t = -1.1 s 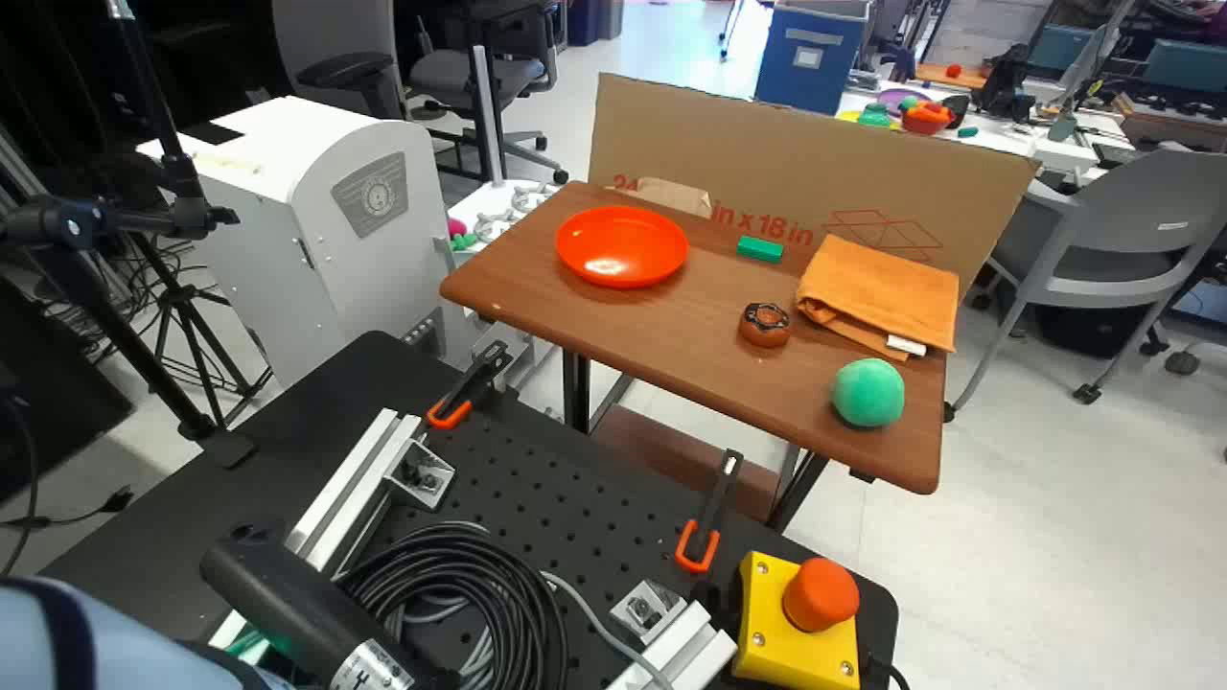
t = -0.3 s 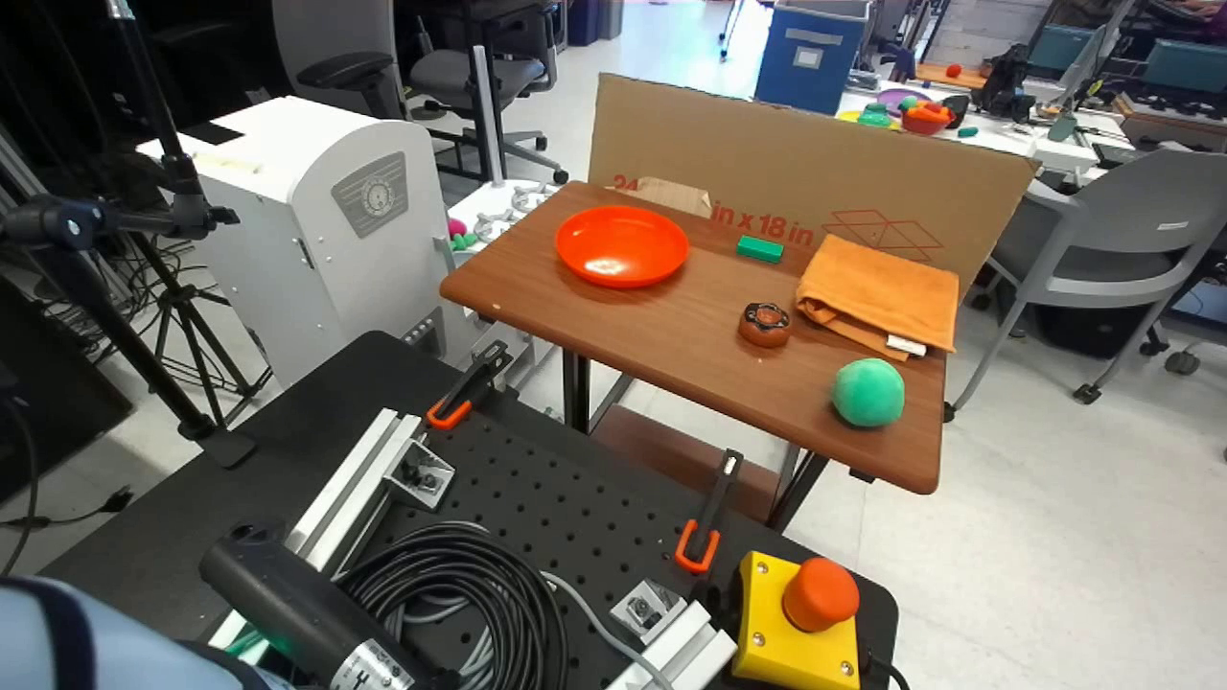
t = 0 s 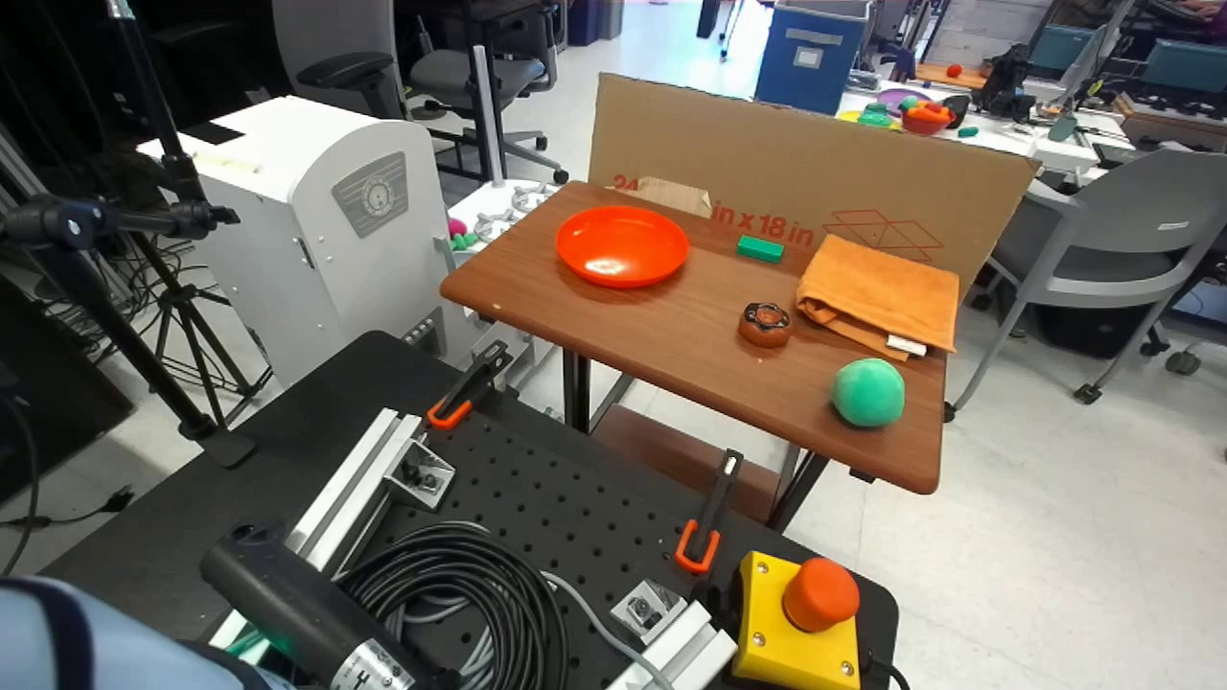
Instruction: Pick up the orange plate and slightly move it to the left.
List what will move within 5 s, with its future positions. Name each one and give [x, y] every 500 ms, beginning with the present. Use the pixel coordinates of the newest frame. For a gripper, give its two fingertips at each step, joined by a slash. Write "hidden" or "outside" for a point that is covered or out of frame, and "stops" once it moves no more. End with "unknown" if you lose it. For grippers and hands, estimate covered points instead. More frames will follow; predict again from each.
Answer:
orange plate: [621, 247] [621, 247] [621, 247] [621, 247] [625, 249] [632, 253] [639, 256] [614, 266] [583, 277] [564, 277] [554, 277]
robot gripper: outside [552, 132]/[654, 150] [549, 167]/[641, 179] [543, 219]/[621, 223] [547, 245]/[605, 245] [559, 248]/[594, 247] [572, 251]/[582, 249] [546, 269]/[553, 267] [514, 290]/[522, 287] [495, 296]/[502, 291] [475, 311]/[503, 295]

